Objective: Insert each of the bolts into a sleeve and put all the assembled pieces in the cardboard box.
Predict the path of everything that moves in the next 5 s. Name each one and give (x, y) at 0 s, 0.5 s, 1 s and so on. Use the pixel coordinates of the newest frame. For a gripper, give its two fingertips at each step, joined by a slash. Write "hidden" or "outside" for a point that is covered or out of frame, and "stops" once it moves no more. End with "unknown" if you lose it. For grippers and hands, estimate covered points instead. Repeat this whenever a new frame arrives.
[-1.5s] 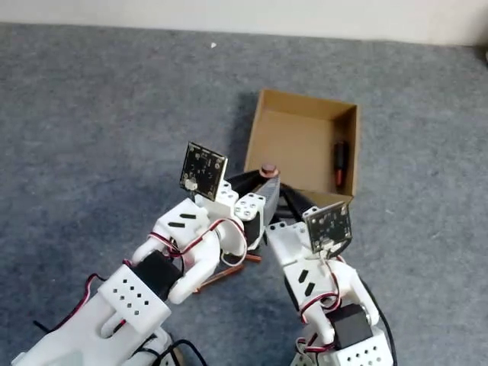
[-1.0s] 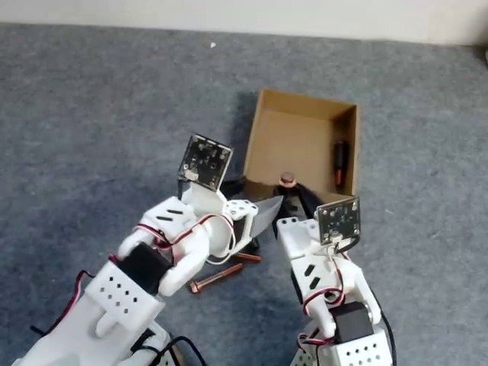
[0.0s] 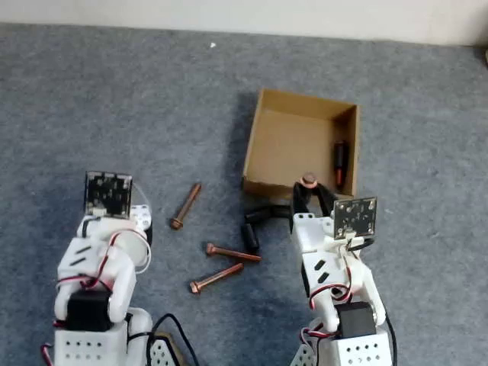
copper bolt: (307, 194) (309, 181) (311, 168) (313, 158) stops
black sleeve: (307, 191) (309, 181) (311, 171) (313, 162) stops
black sleeve: (250, 236) (250, 236) (250, 236) (250, 236) (250, 236) (250, 236) (250, 236) (252, 239) (255, 246) (258, 252) hidden
left gripper: (122, 191)/(135, 188) (120, 196)/(132, 193) (118, 200)/(130, 198) (115, 205)/(126, 203) (110, 205)/(120, 204) (104, 206)/(114, 205) (102, 207)/(112, 205) (102, 207)/(112, 205) (102, 207)/(112, 205) (112, 208)/(123, 207) (135, 212)/(149, 212)
right gripper: (298, 185)/(317, 185) (301, 176)/(319, 175) (305, 166)/(321, 166) (302, 165)/(318, 164) (277, 196)/(294, 190) (251, 226)/(270, 217) (242, 240)/(260, 229) (246, 243)/(260, 234) (249, 249)/(263, 242) (263, 248)/(277, 241) (292, 230)/(306, 226)

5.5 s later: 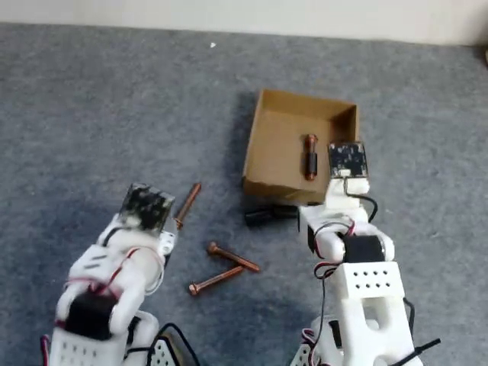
copper bolt: (233, 257) (233, 257) (233, 257) (234, 255) (226, 250) (220, 232) (213, 206) (209, 184) (220, 187) (231, 189) (240, 193)
black sleeve: hidden hidden hidden hidden hidden hidden hidden (314, 210) (290, 216) (266, 223) (247, 229)
copper bolt: (216, 280) (216, 280) (216, 280) (216, 280) (200, 281) (196, 281) stops
left gripper: (159, 215)/(175, 217) (178, 226)/(199, 227) (197, 239)/(220, 237) (214, 252)/(234, 244) (216, 239)/(230, 235) (211, 216)/(224, 214) (202, 186)/(217, 184) (196, 163)/(212, 160) (205, 167)/(222, 164) (214, 172)/(232, 169) (222, 177)/(241, 175)
right gripper: (320, 212)/(335, 211) (330, 212)/(344, 212) (338, 211)/(353, 213) (343, 211)/(358, 213) (343, 211)/(358, 213) (343, 211)/(358, 213) (326, 209)/(342, 210) (305, 209)/(322, 207) (281, 216)/(298, 212) (258, 223)/(275, 217) (239, 229)/(255, 220)

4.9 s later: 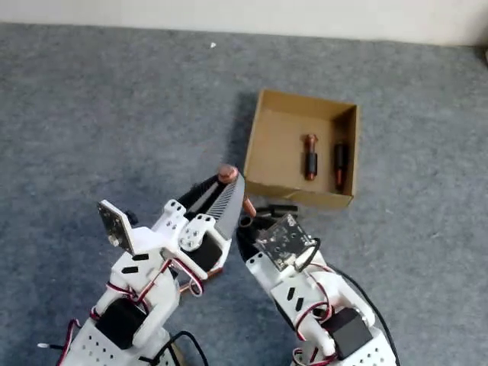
copper bolt: (239, 191) (240, 201) (241, 210) (244, 214) (262, 212) (282, 205) (284, 204) (284, 207) (304, 197) (317, 186) (319, 154)
black sleeve: (247, 229) (247, 229) (246, 229) (249, 228) (264, 216) (281, 203) (283, 201) (283, 204) (297, 200) hidden (323, 149)
left gripper: (221, 175)/(240, 173) (224, 183)/(243, 182) (227, 191)/(245, 191) (229, 196)/(249, 199) (227, 201)/(251, 207) (222, 207)/(246, 211) (149, 187)/(174, 183) (137, 204)/(162, 202) (137, 205)/(157, 203) (137, 207)/(145, 205) (137, 207)/(145, 205)
right gripper: (239, 229)/(255, 220) (239, 228)/(255, 220) (239, 228)/(255, 219) (242, 225)/(257, 216) (256, 210)/(272, 203) (271, 197)/(289, 190) (272, 194)/(291, 188) (271, 198)/(291, 192) (293, 188)/(311, 184) (310, 177)/(325, 175) (312, 150)/(327, 149)

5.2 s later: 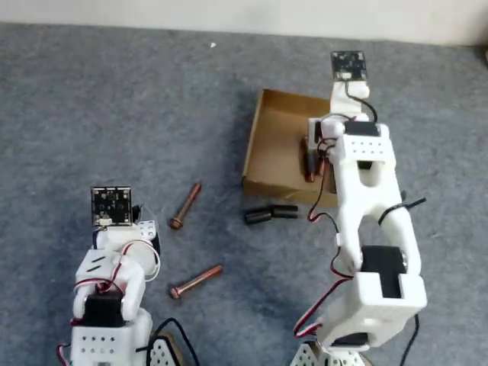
copper bolt: (308, 159) (284, 163) (278, 164) (271, 165) (265, 165) (265, 165) (265, 165) hidden hidden (265, 165) (265, 165)
black sleeve: (309, 162) (285, 165) hidden hidden hidden hidden hidden hidden hidden (268, 172) (268, 172)
copper bolt: (323, 153) (297, 158) (288, 156) (279, 154) (271, 152) stops
black sleeve: (323, 149) hidden hidden hidden (270, 149) (270, 149) (270, 149) hidden hidden hidden (270, 149)
left gripper: (137, 207)/(145, 205) (137, 207)/(145, 205) (137, 207)/(145, 205) (137, 207)/(145, 205) (137, 207)/(145, 205) (137, 207)/(145, 205) (137, 207)/(145, 205) (137, 207)/(145, 205) (136, 205)/(144, 203) (149, 206)/(159, 207) (174, 226)/(187, 231)
right gripper: (316, 149)/(332, 149) (287, 158)/(308, 153) (274, 181)/(293, 171) (261, 204)/(278, 190) (248, 226)/(263, 208) (251, 223)/(262, 207) (254, 222)/(262, 208) (259, 212)/(269, 200) (270, 209)/(282, 201) (291, 207)/(305, 203) (310, 202)/(325, 201)

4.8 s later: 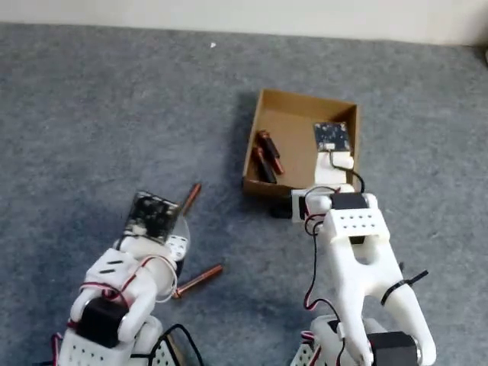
copper bolt: (196, 281) (196, 281) (194, 276) (187, 249) (152, 215) (139, 215) (138, 217) (138, 217) (138, 217) (138, 217) (142, 211)
left gripper: (169, 212)/(183, 215) (181, 247)/(193, 256) (189, 270)/(199, 282) (181, 246)/(193, 251) (149, 219)/(156, 211) (135, 213)/(162, 179) (109, 201)/(139, 187) (111, 197)/(127, 208) (127, 198)/(129, 223) (137, 206)/(134, 223) (145, 204)/(141, 218)

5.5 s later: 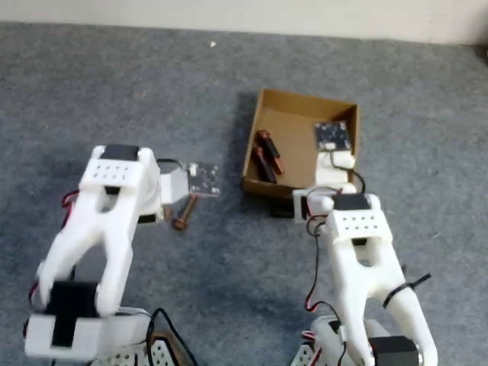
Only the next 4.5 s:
copper bolt: (148, 204) hidden (194, 152) (236, 161) (257, 173) (263, 178) (270, 183) (273, 197) (275, 198) (278, 202)
black sleeve: hidden (308, 196) (283, 199) (267, 204) (267, 202) (270, 199) (274, 196) (273, 197) (275, 197) (277, 200)
left gripper: (152, 198)/(149, 211) (146, 160)/(156, 168) (188, 140)/(204, 143) (231, 147)/(248, 149) (252, 160)/(268, 163) (255, 167)/(272, 172) (259, 175)/(275, 181) (254, 183)/(274, 193) (182, 168)/(203, 175) (126, 174)/(141, 176)
right gripper: (312, 202)/(326, 201) (301, 197)/(316, 194) (273, 200)/(291, 195) (257, 204)/(275, 198) (257, 201)/(275, 195) (261, 197)/(279, 191) (266, 194)/(283, 188) stops

